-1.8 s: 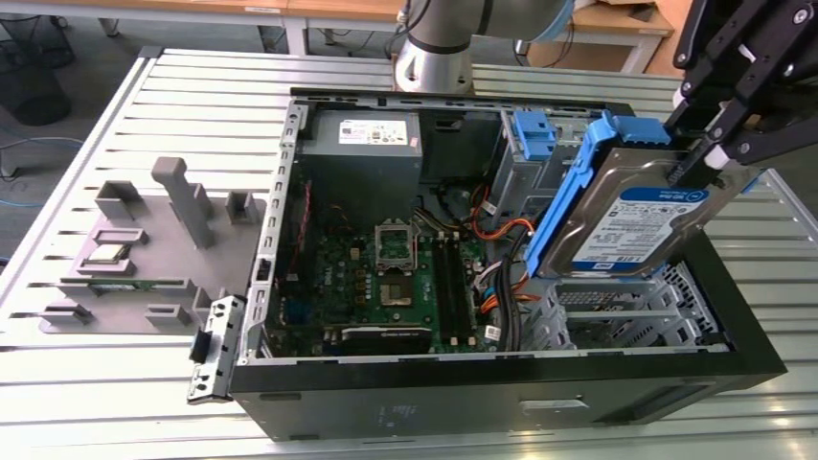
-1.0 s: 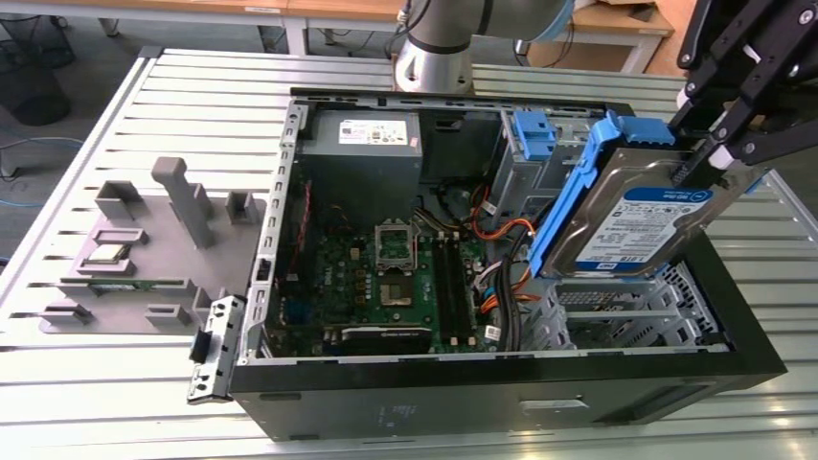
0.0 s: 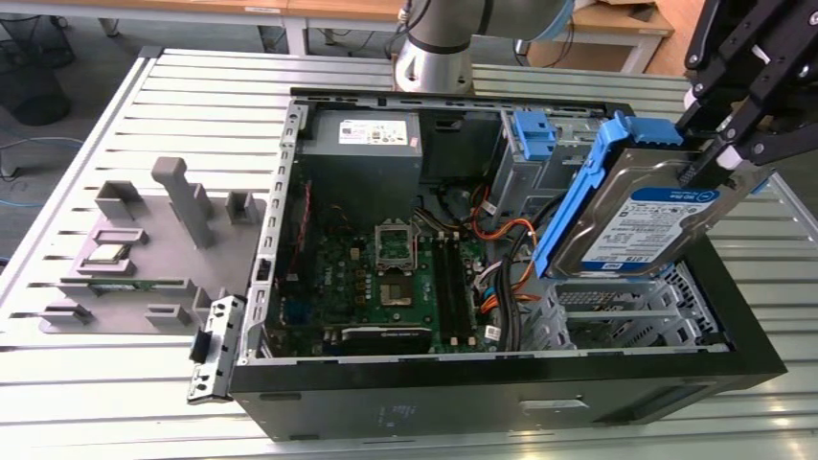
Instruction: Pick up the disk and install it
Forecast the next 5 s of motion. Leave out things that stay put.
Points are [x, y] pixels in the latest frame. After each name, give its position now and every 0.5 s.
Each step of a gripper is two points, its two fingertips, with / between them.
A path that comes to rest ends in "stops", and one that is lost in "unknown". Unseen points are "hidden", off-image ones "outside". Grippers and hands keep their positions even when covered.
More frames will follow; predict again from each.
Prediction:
hard drive in blue caddy: [649, 207] [653, 207] [657, 207] [661, 207] [665, 210] [669, 213] [672, 218] [674, 223] [675, 225] stops
gripper: [671, 146]/[687, 176] [671, 146]/[688, 176] [675, 146]/[692, 176] [688, 146]/[706, 176] [693, 149]/[711, 178] [694, 153]/[712, 183] [699, 158]/[717, 188] [699, 164]/[716, 194] [699, 167]/[717, 197] stops

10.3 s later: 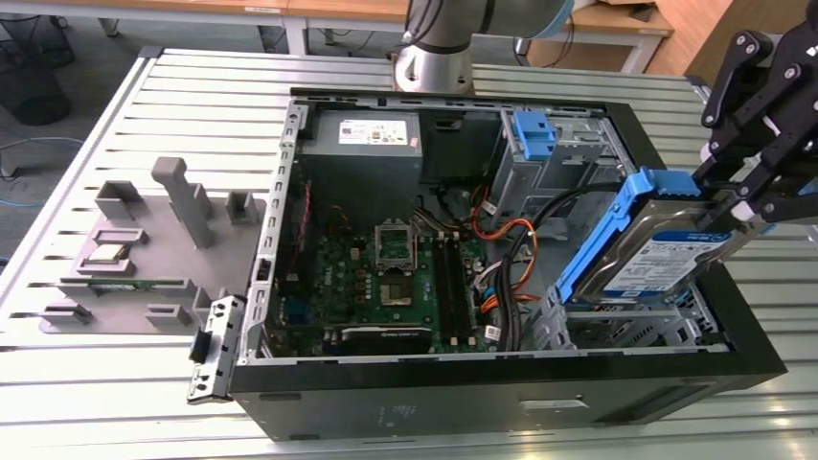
hard drive in blue caddy: [671, 244] [670, 245] [669, 246] [665, 251] [662, 255] [657, 261] [652, 267] [647, 272] [642, 277] [636, 282] [625, 293]
gripper: [694, 190]/[711, 220] [693, 192]/[710, 221] [692, 194]/[708, 224] [688, 199]/[703, 228] [683, 205]/[698, 234] [677, 213]/[692, 242] [671, 221]/[685, 249] [666, 228]/[679, 257] [660, 236]/[673, 264] stops

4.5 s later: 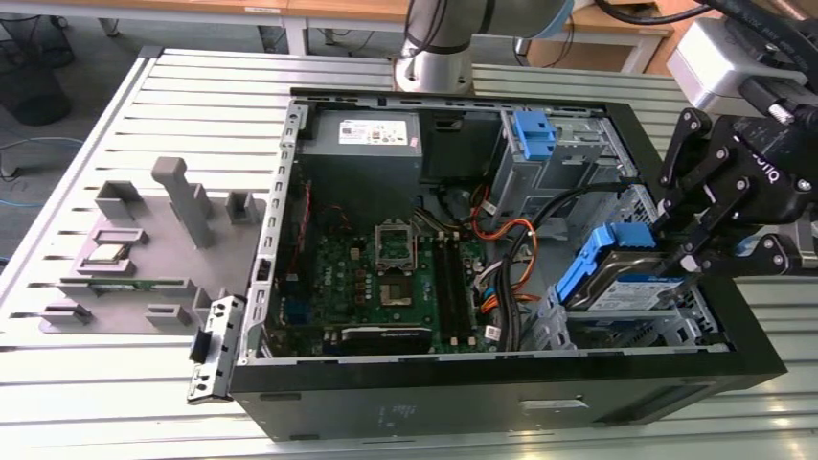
hard drive in blue caddy: [636, 282] [625, 293] [614, 304] [603, 315] [592, 326] stops
gripper: [658, 239]/[670, 267] [658, 239]/[671, 267] [656, 235]/[672, 271] [654, 239]/[669, 274] [648, 246]/[663, 281] [643, 251]/[658, 285] [639, 253]/[654, 287] [634, 249]/[648, 283] stops

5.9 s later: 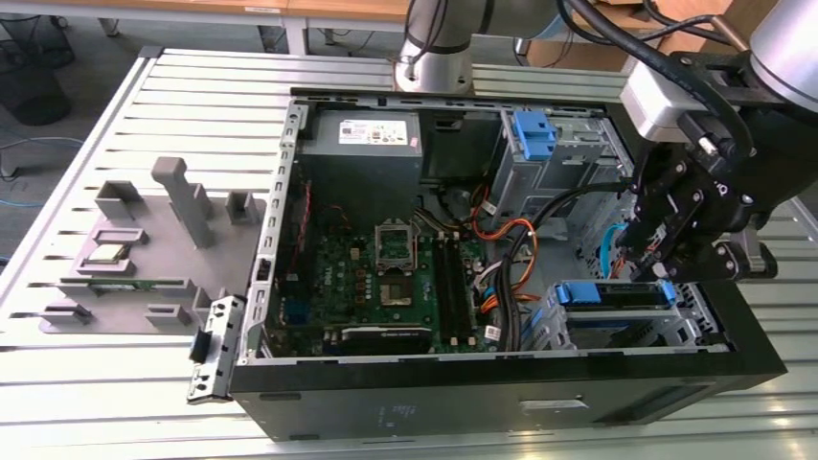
gripper: [632, 241]/[647, 274] [630, 235]/[644, 268] [628, 231]/[642, 264] [627, 228]/[640, 260] [626, 227]/[639, 259] [629, 226]/[643, 257] [635, 224]/[649, 256] [642, 223]/[656, 255] stops

